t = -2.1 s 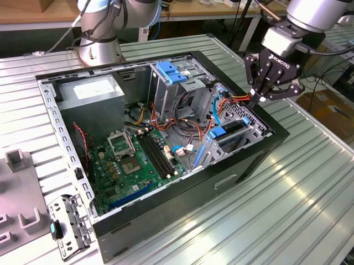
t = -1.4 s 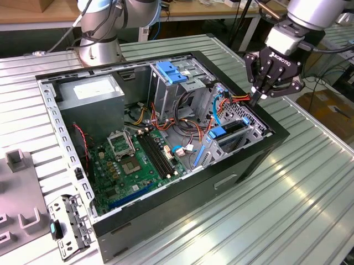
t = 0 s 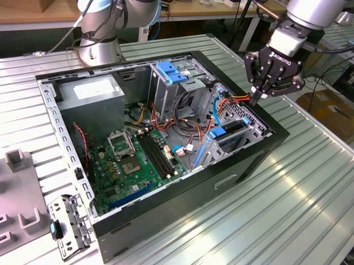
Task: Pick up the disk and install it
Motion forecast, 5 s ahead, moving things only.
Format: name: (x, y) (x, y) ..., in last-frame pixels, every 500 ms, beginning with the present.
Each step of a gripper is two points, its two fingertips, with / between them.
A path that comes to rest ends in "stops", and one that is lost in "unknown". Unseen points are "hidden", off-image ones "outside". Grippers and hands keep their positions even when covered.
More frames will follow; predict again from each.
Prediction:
gripper: (254, 101)/(255, 101) (254, 101)/(255, 101) (255, 100)/(255, 100) (254, 97)/(254, 97) (255, 95)/(255, 95) (253, 92)/(255, 94) (251, 92)/(257, 95) (251, 93)/(257, 95) (249, 93)/(258, 96) stops

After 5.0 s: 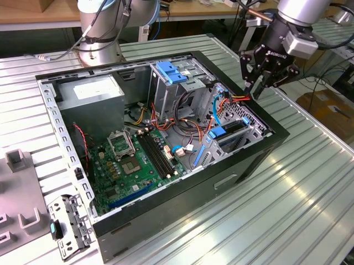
black SATA power connector: (251, 98) (250, 98) (250, 97) (249, 97) (249, 96) (247, 96) (245, 97) (243, 98) stops
gripper: (247, 93)/(256, 95) (247, 94)/(255, 96) (247, 95)/(254, 96) (251, 93)/(253, 94) (251, 93)/(253, 94) (248, 94)/(251, 95) (246, 95)/(248, 95) stops

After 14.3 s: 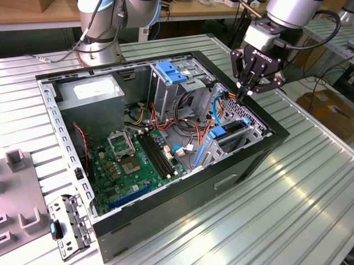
black SATA power connector: (238, 98) (237, 98) (237, 98) (237, 98) (236, 101) (235, 105) (235, 106) stops
gripper: (240, 96)/(242, 98) (240, 96)/(242, 98) (240, 96)/(242, 98) (240, 97)/(242, 98) (243, 102)/(245, 103) (239, 106)/(241, 108) (238, 107)/(240, 108) stops

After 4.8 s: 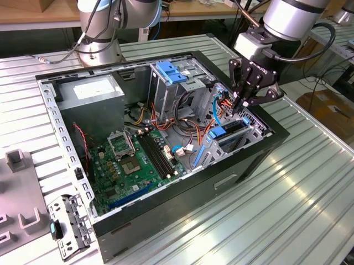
black SATA power connector: (233, 108) (234, 110) (234, 112) (234, 114) (234, 116) (234, 116) (233, 117) (233, 118) (234, 119) stops
gripper: (237, 107)/(239, 109) (237, 110)/(239, 112) (238, 115)/(240, 117) (238, 116)/(240, 118) (238, 116)/(240, 118) (237, 117)/(239, 119) (237, 117)/(239, 119) (236, 119)/(238, 121) (237, 116)/(240, 119) (238, 113)/(242, 117) (240, 115)/(240, 115)

